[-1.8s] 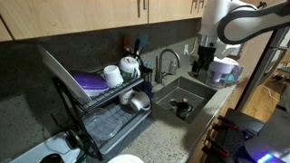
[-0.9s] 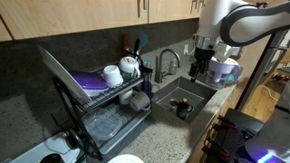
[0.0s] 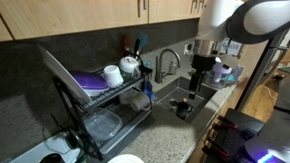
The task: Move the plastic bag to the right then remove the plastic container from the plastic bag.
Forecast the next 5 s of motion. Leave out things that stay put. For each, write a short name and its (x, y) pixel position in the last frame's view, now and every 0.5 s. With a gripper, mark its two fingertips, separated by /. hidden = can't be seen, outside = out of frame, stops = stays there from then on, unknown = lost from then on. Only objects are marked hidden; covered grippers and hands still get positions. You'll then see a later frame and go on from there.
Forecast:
gripper: (196, 91)/(191, 98) (196, 91)/(191, 99) (197, 100)/(193, 107) (201, 115)/(199, 123) (205, 130)/(205, 140) (206, 134)/(208, 144) (209, 141)/(213, 155) outside outside outside outside

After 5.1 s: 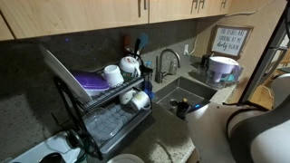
white plastic bag: hidden hidden hidden hidden hidden hidden hidden (211, 161) (198, 154) (187, 143) (185, 135)
gripper: outside outside outside outside outside outside outside (192, 161)/(192, 161) (186, 138)/(186, 138) (184, 115)/(184, 115) (184, 103)/(183, 103)

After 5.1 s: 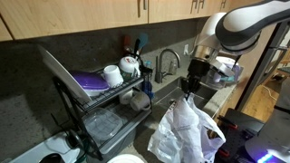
white plastic bag: (184, 134) (185, 133) (181, 134) (180, 134) (178, 135) (177, 135) (177, 132) stops
black plastic container: hidden hidden (181, 138) hidden hidden hidden hidden (179, 131) stops
gripper: (184, 102)/(184, 102) (184, 102)/(184, 102) (185, 111)/(185, 111) (189, 115)/(189, 115) (193, 115)/(189, 114) (208, 113)/(199, 115) (238, 124)/(239, 136) (245, 144)/(249, 154) (221, 147)/(221, 147) (205, 131)/(205, 131) (202, 125)/(202, 126)

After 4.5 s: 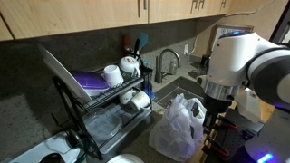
gripper: (206, 132)/(206, 132) (202, 125)/(202, 126) (207, 128)/(205, 134) (197, 114)/(193, 126) (188, 109)/(184, 120) (186, 107)/(186, 118) (188, 113)/(192, 124) (188, 120)/(190, 125) (187, 119)/(188, 123) (183, 114)/(185, 125) (178, 116)/(177, 124)

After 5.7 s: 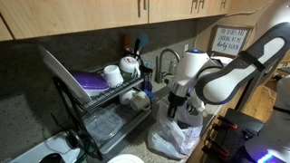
gripper: (167, 120)/(167, 120) (162, 127)/(162, 127) (158, 138)/(158, 138) (158, 142)/(158, 143) (161, 125)/(158, 133) (168, 112)/(163, 121) (173, 110)/(167, 118) (175, 115)/(172, 119) (178, 118)/(174, 123) (175, 122)/(174, 123) (174, 123)/(174, 123)

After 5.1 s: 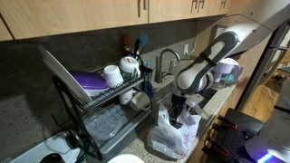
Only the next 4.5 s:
gripper: (174, 123)/(174, 123) (175, 119)/(174, 119) (181, 116)/(176, 120) (184, 120)/(177, 124) (182, 126)/(178, 127) (178, 123)/(178, 123) (179, 116)/(179, 116) (178, 117)/(178, 117) (182, 124)/(178, 125) (183, 126)/(175, 127)

